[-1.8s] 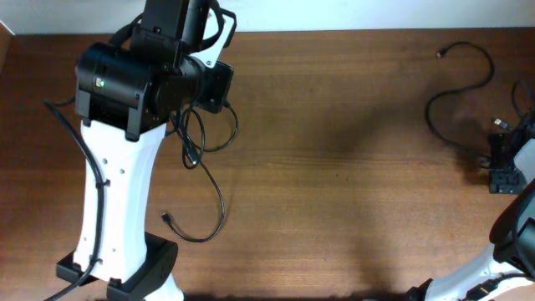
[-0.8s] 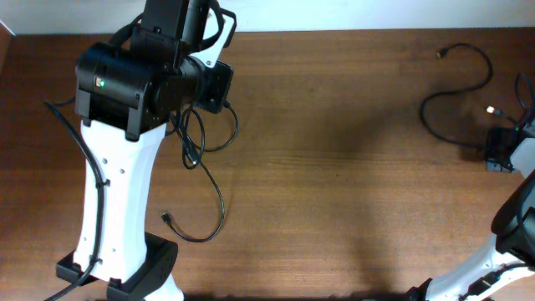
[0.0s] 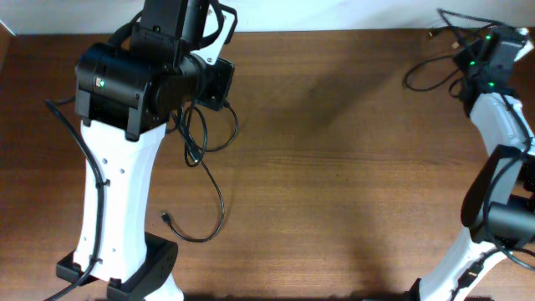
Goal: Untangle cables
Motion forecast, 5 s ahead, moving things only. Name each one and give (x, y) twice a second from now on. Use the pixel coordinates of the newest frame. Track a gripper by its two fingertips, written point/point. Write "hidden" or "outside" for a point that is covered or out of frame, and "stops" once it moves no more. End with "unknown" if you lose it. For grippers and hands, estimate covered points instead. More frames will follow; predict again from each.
short black cable: (443, 62) (426, 69) (406, 69) (405, 67) (406, 67) (408, 66) (408, 66) (408, 66) (408, 66) (416, 66) (432, 67)
robot's right gripper: (477, 52)/(477, 52) (444, 80)/(444, 80) (420, 67)/(436, 69) (423, 55)/(464, 56) (367, 61)/(409, 49) (337, 96)/(370, 86) (338, 67)/(372, 58) (335, 92)/(354, 89) (340, 89)/(350, 87) (358, 90)/(367, 89) (401, 91)/(411, 92)

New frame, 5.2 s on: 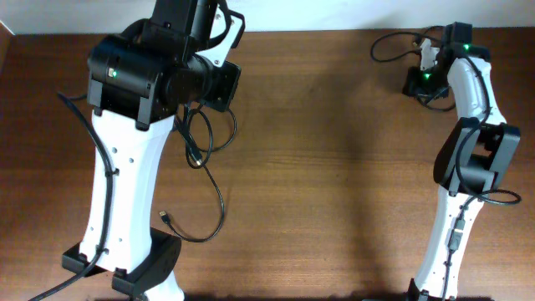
short black cable: (439, 67) (458, 67) (463, 68) (468, 69) stops
black USB cable: (202, 135) (202, 135) (202, 134) (202, 134) (219, 107) (171, 92) (174, 87) (187, 76) (200, 65) (213, 54) (217, 54)
thin black cable: (199, 184) (199, 184) (199, 184) (199, 184) (239, 149) (209, 130) (209, 126) (224, 105) (240, 84) (255, 63) (305, 67)
robot's left gripper: (221, 79)/(221, 79) (221, 79)/(221, 79) (221, 79)/(221, 79) (222, 76)/(222, 76) (207, 28)/(207, 28) (170, 5)/(170, 5) outside outside outside (118, 3)/(118, 3) (19, 34)/(19, 34)
robot's right gripper: (403, 91)/(413, 93) (434, 99)/(443, 101) (389, 88)/(421, 90) (330, 57)/(364, 43) (278, 90)/(309, 63) (254, 104)/(284, 72) (217, 67)/(249, 27) (191, 86)/(218, 45) (198, 74)/(199, 74) (286, 22)/(286, 22) (511, 7)/(511, 7)

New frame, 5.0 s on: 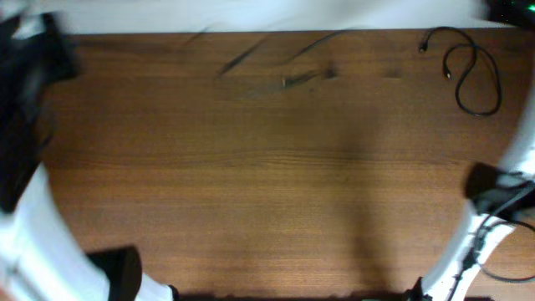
black USB cable: (217, 54) hidden (171, 157) (196, 158) (217, 158) stops
thin black cable: (305, 67) hidden (180, 201) (185, 216) (190, 226) stops
robot's left gripper: (19, 34)/(19, 34) outside (116, 13)/(116, 13) (175, 19)/(175, 19) (202, 67)/(251, 80) (260, 4)/(311, 33) (226, 22)/(276, 51) (167, 59)/(219, 81) (146, 60)/(199, 81) (146, 61)/(198, 81) (163, 106)/(206, 124)
robot's right gripper: (511, 7)/(511, 7) (496, 26)/(517, 30) (307, 62)/(330, 45) (288, 85)/(310, 65) (318, 74)/(344, 56) (328, 72)/(355, 54) (336, 66)/(363, 48) (383, 51)/(416, 33) outside (358, 77)/(393, 44) (316, 115)/(346, 80)

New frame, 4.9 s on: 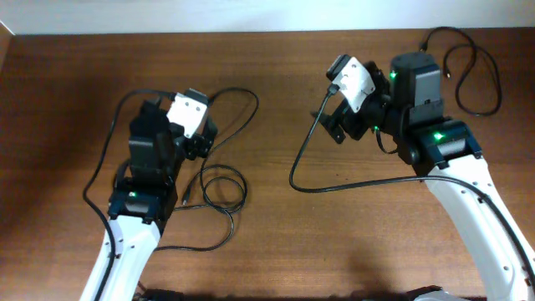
robot's left gripper: (162, 99)/(206, 117) (160, 167)/(203, 170) (183, 178)/(223, 173) (219, 167)/(257, 169) (231, 173)/(259, 197) (231, 168)/(248, 203) (230, 170)/(241, 206) (231, 165)/(244, 200) (237, 177)/(247, 211) (230, 173)/(240, 208) (225, 171)/(234, 202)
robot's right gripper: (315, 113)/(344, 77) (318, 120)/(348, 87) (316, 122)/(347, 93) (318, 123)/(349, 94) (319, 128)/(350, 100) (320, 132)/(351, 104) (321, 135)/(351, 107) stops

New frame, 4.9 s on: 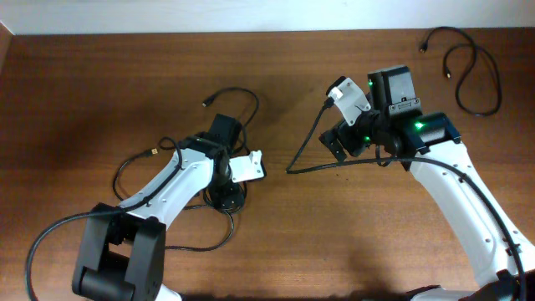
black USB cable: (221, 157) (221, 160) (222, 164) (222, 161) (229, 142) (217, 120) (197, 111) (184, 118) (177, 123) stops
thin black cable: (191, 226) (194, 226) (197, 226) (200, 219) (205, 196) (204, 166) (201, 142) (190, 130) (184, 111) (190, 103) (193, 104)
robot's left gripper: (222, 170)/(232, 202) (232, 175)/(240, 202) (230, 184)/(235, 202) (231, 193)/(231, 193) (239, 134)/(239, 134) (191, 94)/(191, 94) (153, 73)/(153, 73) (151, 56)/(151, 56) (138, 56)/(138, 56) (128, 53)/(128, 53) (128, 57)/(128, 57)
robot's right gripper: (322, 138)/(352, 111) (322, 139)/(352, 111) (322, 139)/(352, 112) (322, 139)/(352, 112) (321, 136)/(351, 108) (320, 133)/(351, 104) (320, 131)/(351, 103) (298, 94)/(331, 59) (246, 108)/(274, 60) (232, 122)/(256, 70) (227, 130)/(240, 81)

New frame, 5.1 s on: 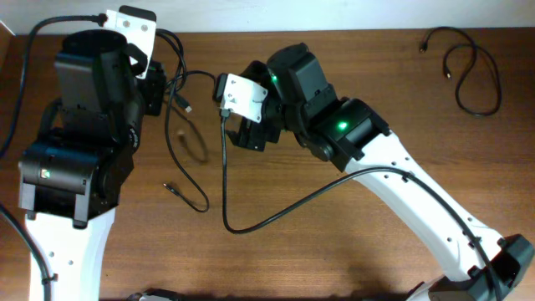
black USB cable: (177, 125) (177, 128) (176, 127) (172, 115) (138, 116) (111, 129) (112, 143) (122, 143) stops
thin black cable: (194, 105) (200, 111) (206, 119) (214, 128) (293, 99) (369, 67) (424, 70) (490, 110) (520, 158) (515, 170) (507, 155)
robot's left gripper: (128, 57)/(128, 57) (129, 58)/(129, 58) (128, 63)/(128, 63) (125, 65)/(125, 65) (44, 91)/(44, 91) (4, 108)/(4, 108) (25, 98)/(25, 98) stops
robot's right gripper: (226, 127)/(238, 77) (212, 114)/(223, 60) (201, 110)/(203, 95) (215, 90)/(215, 90) (339, 29)/(339, 28) (423, 26)/(423, 26) (499, 30)/(499, 30) outside outside outside outside

